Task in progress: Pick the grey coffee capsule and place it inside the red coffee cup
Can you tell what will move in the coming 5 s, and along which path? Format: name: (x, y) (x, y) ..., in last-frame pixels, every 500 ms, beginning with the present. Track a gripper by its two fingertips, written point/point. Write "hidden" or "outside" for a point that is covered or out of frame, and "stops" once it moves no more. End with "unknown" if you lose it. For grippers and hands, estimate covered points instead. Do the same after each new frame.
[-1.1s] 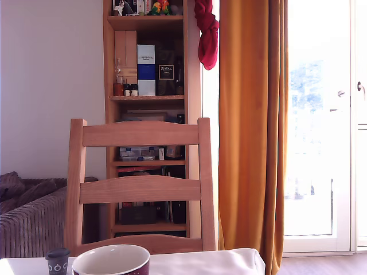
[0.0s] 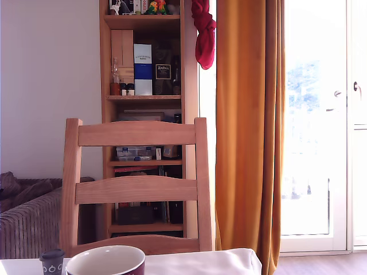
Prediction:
grey coffee capsule: (53, 266) (53, 266) (53, 266) (53, 266) (53, 266) (53, 266) (53, 266) (59, 262) (69, 255) (76, 232) (103, 207)
gripper: outside outside/(14, 183) (26, 211)/(58, 209) (51, 238)/(81, 237) (55, 258)/(85, 257) (43, 265)/(75, 263) (48, 266)/(80, 263) (51, 269)/(70, 267) (68, 255)/(84, 250) (77, 238)/(93, 228) (101, 212)/(117, 199)

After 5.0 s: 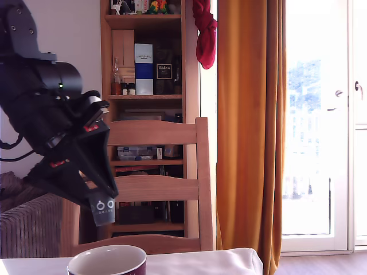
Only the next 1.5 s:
grey coffee capsule: (103, 207) (105, 225) hidden hidden
gripper: (101, 212)/(117, 199) (103, 230)/(121, 219) (85, 244)/(110, 235) (101, 222)/(114, 219)

